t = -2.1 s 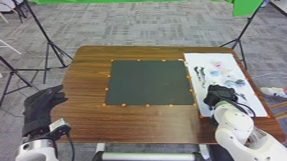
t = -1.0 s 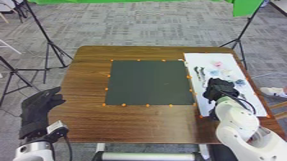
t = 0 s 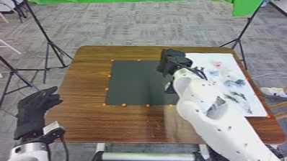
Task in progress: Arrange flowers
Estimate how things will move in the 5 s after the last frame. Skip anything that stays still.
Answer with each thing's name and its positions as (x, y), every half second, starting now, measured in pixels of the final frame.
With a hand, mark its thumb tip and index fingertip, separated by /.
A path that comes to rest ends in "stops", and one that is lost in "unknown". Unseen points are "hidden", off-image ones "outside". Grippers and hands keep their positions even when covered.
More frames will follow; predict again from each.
left black-gloved robot hand: (62, 101)/(57, 88) (66, 99)/(62, 86) (76, 95)/(71, 82) (83, 92)/(79, 80) (84, 90)/(80, 77) (86, 88)/(82, 75) (87, 88)/(83, 75) (87, 88)/(83, 75) (87, 88)/(83, 75) (82, 89)/(77, 77) (56, 93)/(48, 81)
right black-gloved robot hand: (159, 68)/(163, 60) (139, 73)/(142, 66) (126, 83)/(128, 76) (123, 93)/(125, 86) (124, 95)/(126, 88) (124, 96)/(126, 90) (123, 97)/(125, 89) (121, 97)/(123, 88) (117, 97)/(122, 85) (110, 95)/(120, 79) (113, 80)/(127, 64)

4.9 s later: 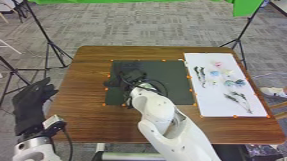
left black-gloved robot hand: (58, 91)/(49, 79) (50, 104)/(43, 92) (56, 102)/(50, 90) (62, 101)/(57, 89) (67, 100)/(62, 88) (68, 101)/(64, 89) stops
right black-gloved robot hand: (104, 84)/(116, 68) (152, 64)/(171, 50) (184, 75)/(202, 63) (216, 87)/(233, 76) (234, 95)/(250, 85) (231, 99)/(245, 88) (230, 101)/(244, 90) (237, 99)/(252, 88) (237, 102)/(251, 91) (239, 104)/(250, 95) (241, 102)/(247, 96)

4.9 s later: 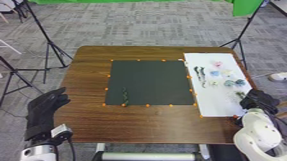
branched light green sprig: (242, 100) (242, 91) (225, 72) (195, 72) (164, 71) (150, 80) (143, 88) (141, 94) stops
left black-gloved robot hand: (70, 100)/(65, 88) (69, 100)/(63, 89) (63, 98)/(57, 86) (64, 98)/(59, 85) (66, 97)/(61, 85) (70, 96)/(66, 84) (74, 95)/(70, 82) (77, 94)/(73, 81) (79, 94)/(75, 81) stops
right black-gloved robot hand: (241, 104)/(247, 98) (240, 97)/(248, 92) (226, 79)/(233, 72) (196, 78)/(203, 71) (166, 78)/(172, 70) (152, 86)/(156, 78) (145, 94)/(148, 86) (145, 99)/(146, 92) (144, 98)/(145, 90) stops

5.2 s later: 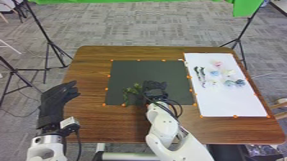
left black-gloved robot hand: (80, 94)/(76, 82) (72, 98)/(67, 85) (75, 97)/(70, 85) (76, 97)/(71, 84) (76, 96)/(71, 84) (75, 96)/(70, 84) (73, 97)/(68, 85) (69, 99)/(65, 87) (68, 100)/(63, 88) (70, 100)/(64, 88) (70, 97)/(65, 85)
right black-gloved robot hand: (143, 98)/(145, 89) (143, 92)/(149, 80) (144, 95)/(147, 86) (144, 96)/(147, 88) (144, 97)/(146, 90) (144, 98)/(146, 90) (140, 99)/(145, 89) (153, 85)/(163, 74) (177, 66)/(190, 55) (190, 71)/(200, 60) (195, 74)/(204, 64)

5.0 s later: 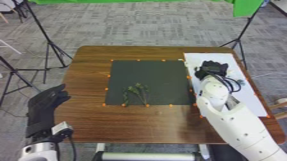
forked dark green sprig: (200, 76) (200, 76) (202, 76) (203, 76) (202, 72) (196, 67) (187, 68) (178, 81) (171, 90) (169, 95) (169, 96)
right black-gloved robot hand: (195, 74)/(204, 64) (196, 79)/(204, 70) (198, 79)/(203, 71) (198, 79)/(203, 71) (197, 74)/(202, 68) (192, 69)/(198, 62) (183, 70)/(188, 63) (174, 83)/(181, 76) (170, 93)/(176, 86) (170, 99)/(174, 92) (169, 101)/(174, 92)

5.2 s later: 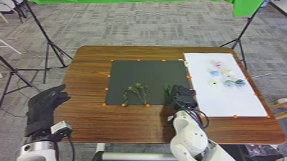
right black-gloved robot hand: (169, 101)/(174, 93) (169, 96)/(176, 87) (169, 91)/(178, 82) (175, 84)/(186, 73) (200, 69)/(212, 56) (204, 76)/(215, 63) (207, 82)/(215, 70) (206, 86)/(213, 74) (206, 87)/(212, 76) (208, 84)/(213, 74) (209, 82)/(213, 72)

